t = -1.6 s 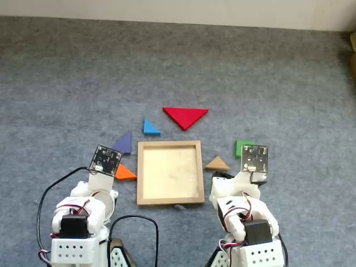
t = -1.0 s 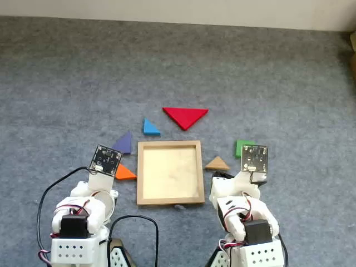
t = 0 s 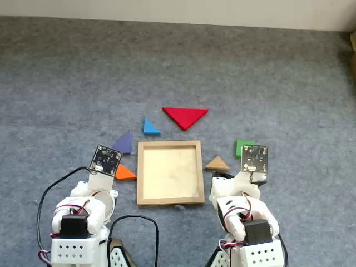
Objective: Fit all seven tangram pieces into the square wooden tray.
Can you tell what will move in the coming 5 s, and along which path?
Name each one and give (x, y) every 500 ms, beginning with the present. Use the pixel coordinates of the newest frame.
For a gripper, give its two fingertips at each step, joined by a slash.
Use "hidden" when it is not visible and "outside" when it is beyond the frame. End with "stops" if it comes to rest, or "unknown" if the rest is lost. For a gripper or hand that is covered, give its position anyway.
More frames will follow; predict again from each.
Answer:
right gripper: (233, 193)/(238, 195) (240, 192)/(245, 195) (244, 193)/(249, 195) (239, 199)/(243, 199) (233, 205)/(238, 203) (232, 207)/(236, 204) (236, 203)/(241, 200) (241, 199)/(246, 196) (239, 208)/(245, 206) (240, 209)/(246, 207) (242, 210)/(248, 208)

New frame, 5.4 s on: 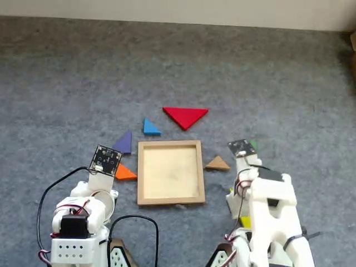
large yellow triangle: (248, 211) (254, 211) (254, 211) (252, 209) (252, 207) (250, 204) (247, 200) (246, 200) (244, 200) (237, 197) (235, 195)
right gripper: (246, 211)/(252, 210) (251, 210)/(256, 209) (244, 210)/(250, 208) (245, 208)/(251, 207) (247, 200)/(253, 199) (242, 196)/(247, 195) (236, 191)/(242, 191) (238, 200)/(244, 200) (238, 205)/(244, 204) (238, 204)/(244, 203) (238, 200)/(244, 199)

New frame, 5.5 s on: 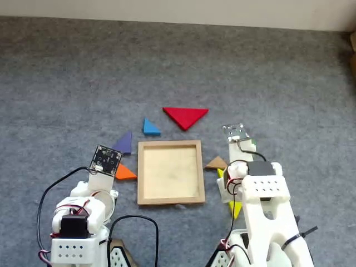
right gripper: (239, 196)/(244, 195) (232, 198)/(238, 197) (231, 199)/(237, 198) (232, 200)/(238, 198) (231, 200)/(237, 199) (229, 200)/(234, 199) (227, 199)/(233, 197) (227, 196)/(233, 195) stops

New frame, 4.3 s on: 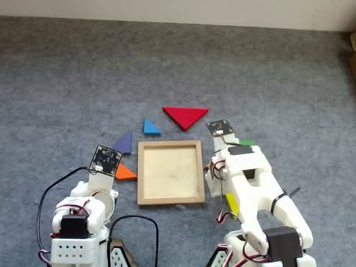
large yellow triangle: (233, 194) (232, 194) (232, 194) (240, 192) (244, 191) (244, 191) (243, 191) (241, 191) (241, 193) (241, 195) (240, 192)
right gripper: (225, 192)/(231, 191) (226, 193)/(232, 192) (227, 194)/(233, 193) (230, 192)/(236, 191) (235, 188)/(241, 188) (239, 186)/(245, 186) (240, 186)/(245, 186) (239, 186)/(244, 186) (241, 187)/(247, 187) (239, 192)/(244, 192) (237, 190)/(242, 190)

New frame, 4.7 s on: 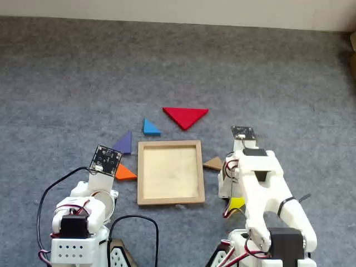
large yellow triangle: (241, 196) (239, 189) (237, 182) (235, 175) (233, 174) (231, 173) (229, 170) (212, 161) (173, 147) (146, 138) (146, 138)
right gripper: (238, 194)/(243, 194) (236, 188)/(242, 188) (235, 182)/(240, 182) (234, 176)/(239, 176) (231, 176)/(237, 175) (228, 175)/(234, 174) (226, 173)/(232, 171) (217, 170)/(223, 168) (198, 173)/(203, 170) (180, 169)/(185, 166) (168, 158)/(173, 155)

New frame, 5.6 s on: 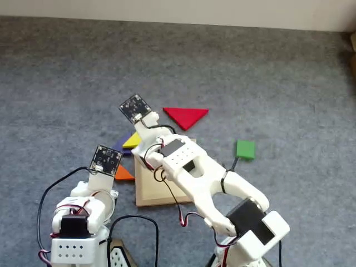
large yellow triangle: (146, 138) (151, 137) (154, 136) (159, 143) (165, 153) (171, 162) (174, 175) (173, 176) (169, 179) (168, 191) (167, 193)
right gripper: (154, 146)/(158, 142) (158, 152)/(163, 148) (159, 151)/(164, 147) (159, 145)/(163, 142) (166, 155)/(170, 152) (172, 164)/(177, 161) (174, 179)/(177, 175) (174, 181)/(178, 177) (171, 180)/(175, 176) (181, 185)/(185, 181) (201, 155)/(206, 153)

